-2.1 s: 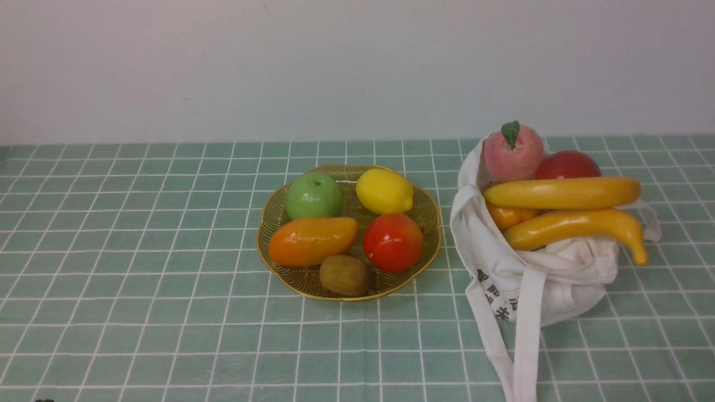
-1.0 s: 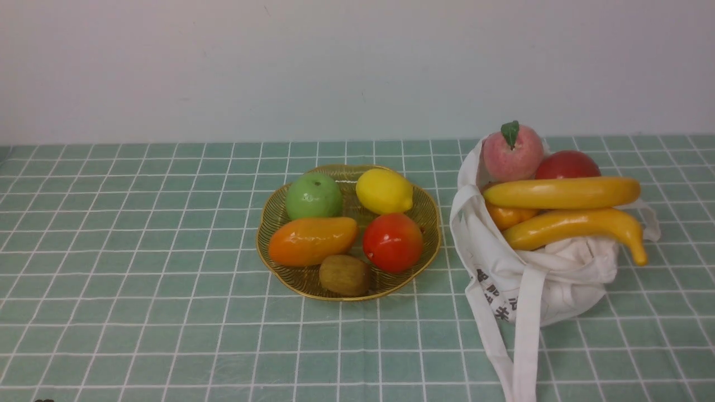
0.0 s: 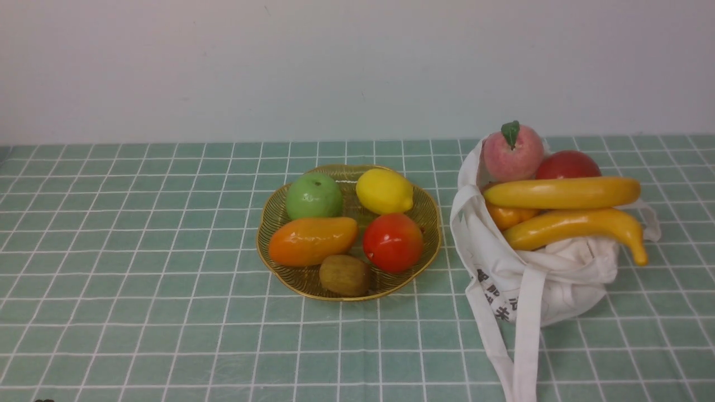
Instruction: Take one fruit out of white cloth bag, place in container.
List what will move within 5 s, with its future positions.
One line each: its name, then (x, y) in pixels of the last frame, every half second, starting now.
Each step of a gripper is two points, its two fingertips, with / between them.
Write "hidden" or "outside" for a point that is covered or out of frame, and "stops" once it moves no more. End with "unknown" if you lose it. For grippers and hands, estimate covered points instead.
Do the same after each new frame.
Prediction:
long yellow banana: (563, 193) (563, 193) (563, 193) (563, 193) (563, 197) (562, 202) (562, 208) (621, 166) (476, 126) (422, 171) (369, 216)
brown kiwi: (345, 275) (345, 275) (345, 275) (345, 275) (345, 275) (345, 275) (345, 275) (345, 275) (345, 275) (354, 275) (363, 275)
robot's right gripper: outside outside (700, 242)/outside (630, 162)/(688, 179) (633, 174)/(674, 211) (606, 160)/(635, 198) (618, 178)/(633, 195) (687, 134)/(702, 154) (524, 56)/(540, 69) (373, 124)/(390, 124) (376, 152)/(393, 149)

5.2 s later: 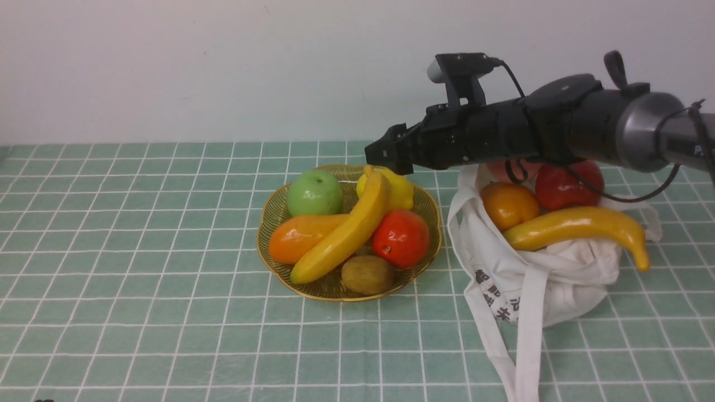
robot's right gripper: (370, 153)/(398, 147) (372, 123)/(411, 107) (548, 95)/(553, 93) outside outside outside outside outside outside stops

